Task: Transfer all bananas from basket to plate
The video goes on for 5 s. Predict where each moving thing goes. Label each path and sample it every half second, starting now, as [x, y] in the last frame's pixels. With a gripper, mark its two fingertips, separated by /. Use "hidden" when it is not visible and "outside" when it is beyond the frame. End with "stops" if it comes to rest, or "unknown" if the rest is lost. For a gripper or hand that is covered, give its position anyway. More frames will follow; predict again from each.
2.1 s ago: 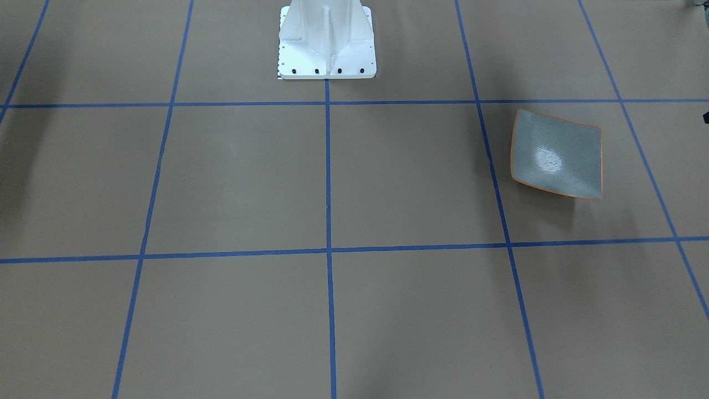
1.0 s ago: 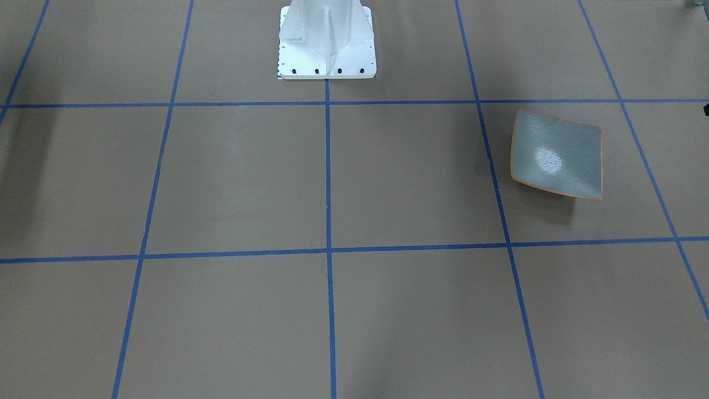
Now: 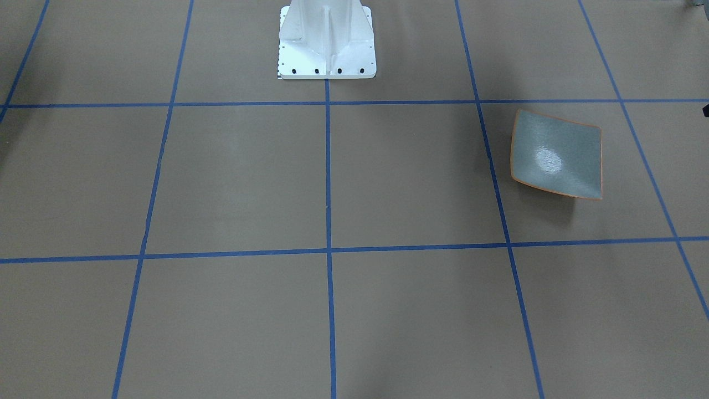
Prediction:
robot's left gripper: outside/[707, 114] outside/[706, 113] outside/[706, 113] outside/[706, 113] outside/[705, 113] outside/[706, 113] outside/[706, 114] outside outside [700, 163]/[652, 137] [594, 162]/[555, 132]
robot's right gripper: outside outside outside outside outside outside outside outside outside [69, 178]/[51, 181] [234, 172]/[217, 174]

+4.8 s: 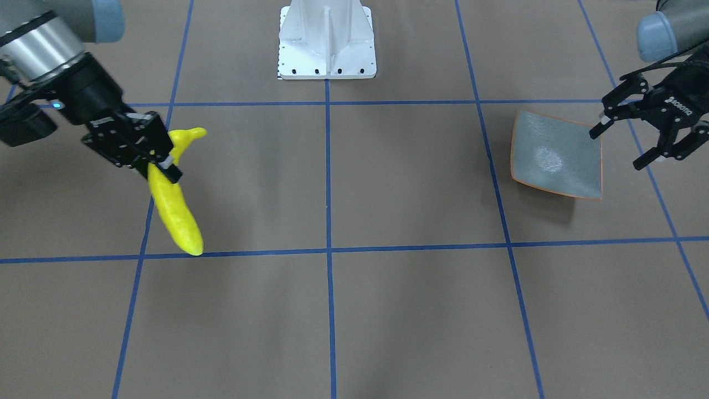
slender yellow banana: [172, 194] [241, 174] [311, 154] [348, 143] [357, 140] [363, 135] [370, 127] [373, 125] [376, 123] [412, 123] [479, 126]
robot's left gripper: [634, 165]/[593, 137] [537, 152]/[502, 120] [468, 136]/[436, 101] [428, 117]/[400, 79] [401, 98]/[376, 58] [389, 91]/[369, 58] [385, 89]/[367, 57] [379, 82]/[369, 66] [379, 83]/[369, 66] [408, 89]/[398, 74] [475, 93]/[465, 81]
robot's right gripper: [172, 179]/[155, 182] [287, 157]/[271, 160] [337, 135]/[319, 137] [361, 129]/[343, 130] [365, 127]/[347, 128] [372, 118]/[354, 120] [377, 111]/[359, 113] [378, 109]/[360, 111] [384, 99]/[349, 107] [344, 106]/[301, 116] [247, 149]/[204, 153]

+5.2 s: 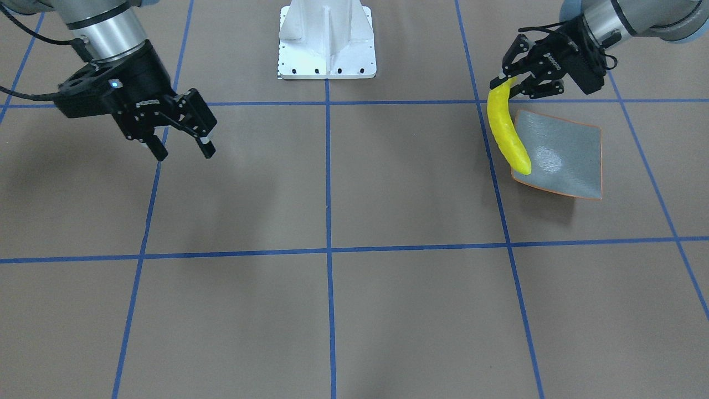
slender yellow banana: [505, 127] [531, 143] [557, 159] stops
robot's left gripper: [501, 98]/[491, 88] [556, 118]/[545, 109] [572, 130]/[560, 122] [585, 132]/[554, 110] [593, 120]/[565, 93] stops
robot's right gripper: [208, 156]/[164, 159] [96, 161]/[44, 166] outside outside outside outside outside outside outside outside outside

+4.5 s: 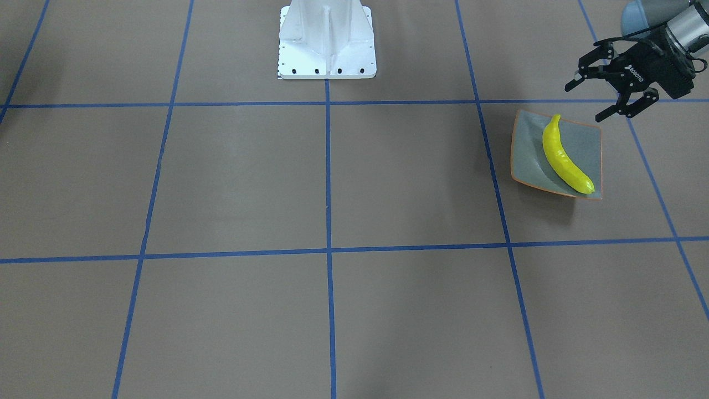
thick curved yellow banana: hidden hidden hidden hidden hidden hidden hidden hidden [214, 162] [269, 149] [294, 133]
robot's left gripper: [594, 119]/[566, 91] [594, 120]/[566, 92] [594, 120]/[566, 92] [594, 120]/[566, 93] [592, 120]/[564, 92] [575, 124]/[547, 96] [536, 125]/[508, 94] [460, 116]/[431, 86] [415, 100]/[386, 72] [388, 91]/[357, 65] [377, 84]/[346, 56]
robot's right gripper: outside outside outside outside outside outside outside [94, 174]/[75, 174] [223, 167]/[205, 167] [301, 139]/[283, 140] [321, 126]/[303, 127]

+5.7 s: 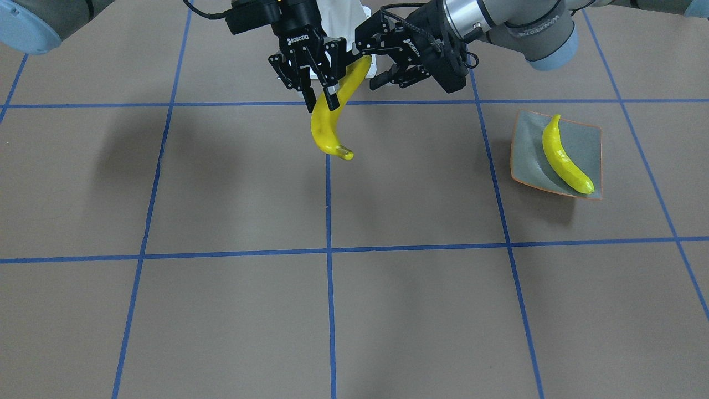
thick curved yellow banana: [332, 109] [335, 106] [337, 104] [339, 102] [380, 116] [436, 137] [473, 144] [505, 147] [536, 151] [543, 151] [544, 150]
robot's left gripper: [370, 85]/[345, 62] [368, 85]/[344, 62] [360, 80]/[343, 63] [353, 73]/[340, 60] [368, 84]/[355, 73] [431, 109]/[419, 102] [494, 109]/[483, 104] [529, 112]/[518, 109] [543, 125]/[531, 122] [558, 124]/[534, 116] [570, 111]/[545, 98]
robot's right gripper: [333, 112]/[315, 114] [338, 106]/[320, 109] [339, 105]/[321, 108] [339, 105]/[321, 107] [342, 79]/[301, 90] [274, 107]/[230, 113] [189, 138]/[140, 139] [102, 148]/[45, 150] [36, 148]/outside outside outside

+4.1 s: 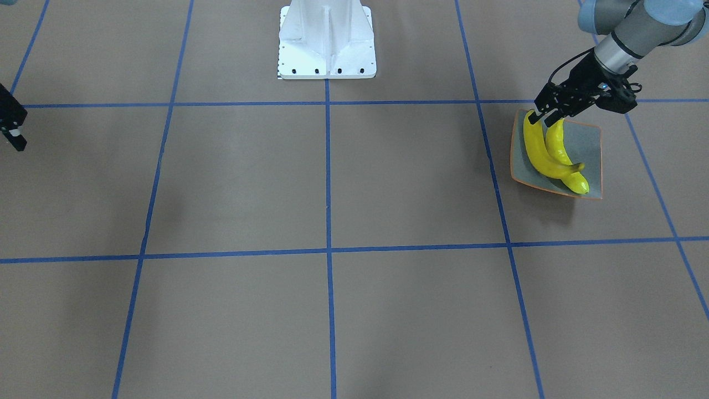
robot's left gripper: [544, 125]/[531, 123] [564, 120]/[539, 111] [570, 111]/[544, 97] [566, 112]/[541, 97] [565, 113]/[539, 97] [564, 113]/[538, 97] [562, 114]/[536, 97] stops
robot's right gripper: [20, 146]/outside outside outside outside outside outside outside outside outside outside outside

